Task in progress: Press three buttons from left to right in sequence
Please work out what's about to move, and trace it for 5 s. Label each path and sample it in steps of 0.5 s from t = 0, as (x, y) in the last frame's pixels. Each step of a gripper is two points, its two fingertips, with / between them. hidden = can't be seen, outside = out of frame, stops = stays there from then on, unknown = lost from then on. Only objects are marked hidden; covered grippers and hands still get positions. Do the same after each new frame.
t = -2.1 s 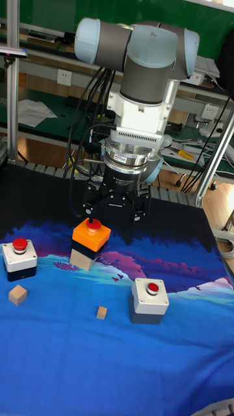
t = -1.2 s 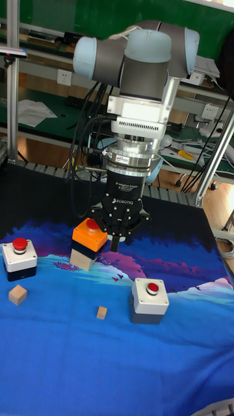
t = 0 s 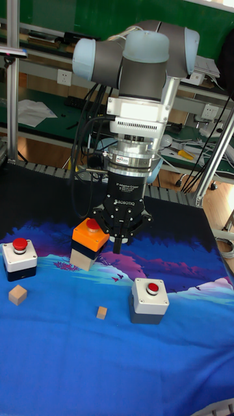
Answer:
black two-finger gripper: (115, 253)/(118, 253) (115, 253)/(119, 254) (116, 254)/(119, 255) (116, 255)/(120, 255) (117, 255)/(120, 256) (117, 255)/(120, 256) (115, 254)/(118, 255) (110, 250)/(113, 250) (105, 246)/(108, 246) (102, 243)/(105, 243) (101, 242)/(105, 242)

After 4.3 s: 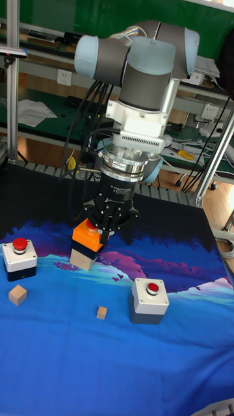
black two-finger gripper: (102, 243)/(105, 244) (101, 242)/(105, 243) (101, 241)/(104, 242) (94, 243)/(97, 244) (72, 248)/(75, 249) (45, 253)/(48, 253) (45, 247)/(48, 247) (34, 245)/(38, 245) (24, 242)/(28, 242) (14, 239)/(18, 239) (17, 243)/(20, 243)

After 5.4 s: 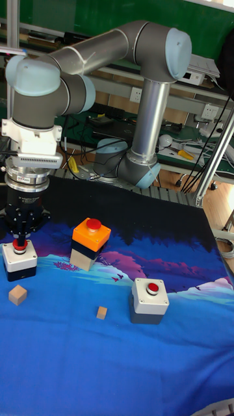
black two-finger gripper: (19, 246)/(23, 246) (19, 246)/(22, 246) (18, 246)/(22, 247) (18, 247)/(22, 247) (21, 245)/(24, 246) (32, 236)/(35, 237) (43, 228)/(46, 228) (56, 220)/(59, 220) (74, 216)/(77, 216) (87, 216)/(90, 216) (90, 221)/(93, 221)

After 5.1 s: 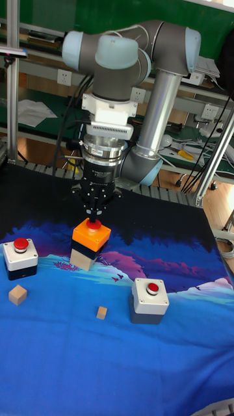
black two-finger gripper: (91, 222)/(94, 222) (91, 224)/(94, 225) (92, 226)/(95, 226) (92, 226)/(95, 226) (92, 227)/(94, 227) (91, 227)/(94, 228) (91, 227)/(94, 228) (91, 221)/(94, 221) (89, 215)/(93, 216) (83, 216)/(86, 217) (76, 217)/(79, 217)

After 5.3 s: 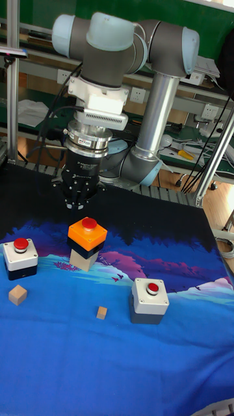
black two-finger gripper: (72, 217)/(75, 218) (70, 216)/(74, 216) (69, 214)/(72, 214) (93, 226)/(97, 226) (119, 245)/(123, 246) (142, 268)/(145, 268) (143, 273)/(146, 274) (146, 280)/(149, 281) (151, 287)/(154, 288) (152, 289)/(155, 290) (152, 289)/(155, 290)

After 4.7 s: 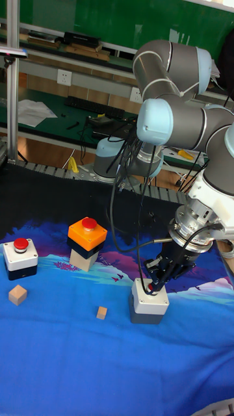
black two-finger gripper: (152, 290)/(155, 291) (152, 289)/(155, 290) (151, 288)/(154, 289) (150, 287)/(153, 288) (150, 287)/(153, 288) (150, 287)/(153, 288) (149, 286)/(152, 287) (149, 286)/(152, 287) (149, 286)/(152, 287) (150, 287)/(153, 288) (154, 289)/(156, 290)

